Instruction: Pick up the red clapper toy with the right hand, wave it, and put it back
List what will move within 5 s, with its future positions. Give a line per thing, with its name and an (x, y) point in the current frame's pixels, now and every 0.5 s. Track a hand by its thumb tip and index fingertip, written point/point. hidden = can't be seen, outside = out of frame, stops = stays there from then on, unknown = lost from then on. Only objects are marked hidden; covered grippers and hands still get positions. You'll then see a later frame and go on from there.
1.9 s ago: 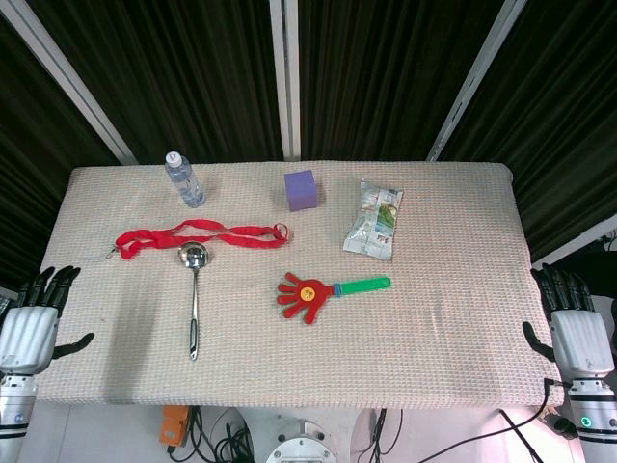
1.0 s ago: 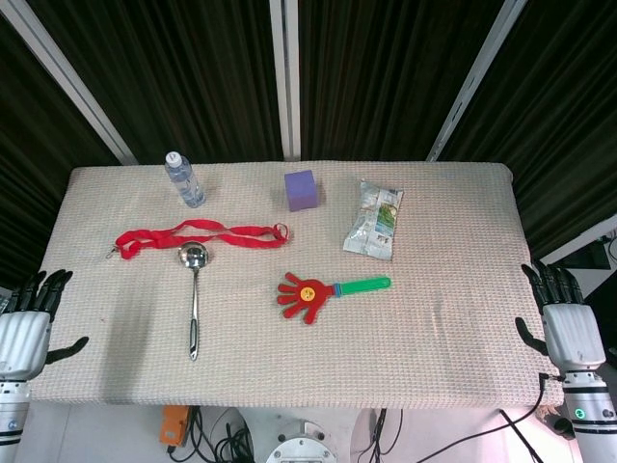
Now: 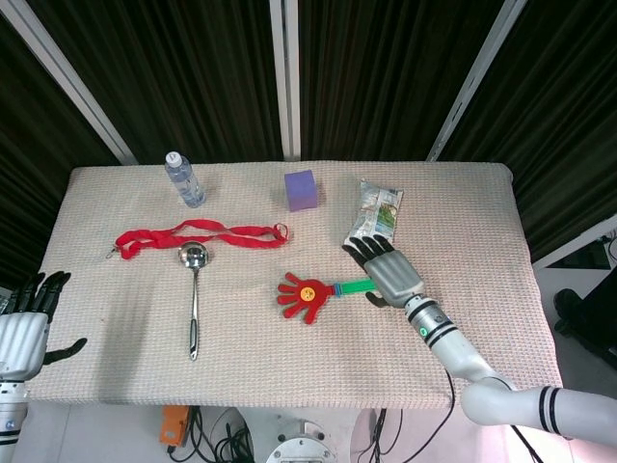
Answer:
red hand-shaped clapper toy with green handle: (328, 293) (328, 293) (328, 293) (328, 293) (328, 293) (328, 293) (328, 292) (325, 282) (334, 267) (343, 248) (345, 266)
left robot hand: (86, 340)/(69, 274) (82, 341)/(64, 275) (80, 341)/(62, 275) (75, 341)/(56, 275) stops
right robot hand: (367, 294)/(343, 247) (338, 301)/(316, 256) (334, 302)/(315, 258) (333, 301)/(318, 263) (334, 300)/(323, 272) (333, 299)/(324, 277) (332, 296)/(324, 279) (329, 288)/(324, 272) (340, 278)/(340, 259) (350, 267)/(354, 247) (350, 274)/(347, 256)

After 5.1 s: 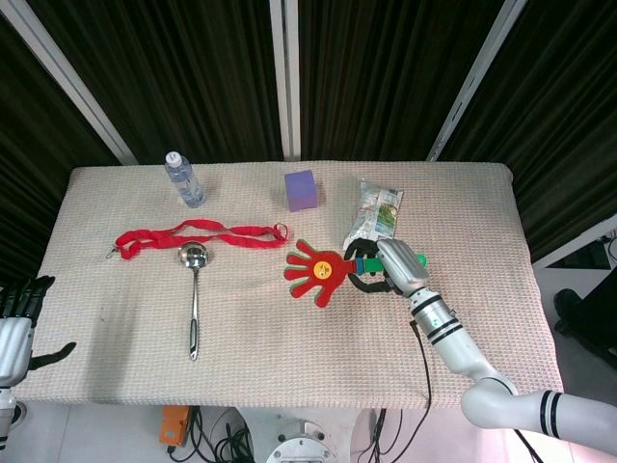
red hand-shaped clapper toy with green handle: (345, 269) (362, 262) (360, 220) (388, 204) (365, 264) (361, 258) (390, 227) (358, 238) (312, 265) (298, 281) (295, 295)
right robot hand: (350, 275)/(346, 258) (364, 268)/(360, 252) (369, 241)/(372, 218) (386, 243)/(394, 214) (368, 269)/(364, 253) (367, 266)/(364, 246) (382, 252)/(388, 232) (354, 258)/(357, 237) (318, 271)/(316, 253) (303, 286)/(300, 270) (327, 290)/(329, 244)

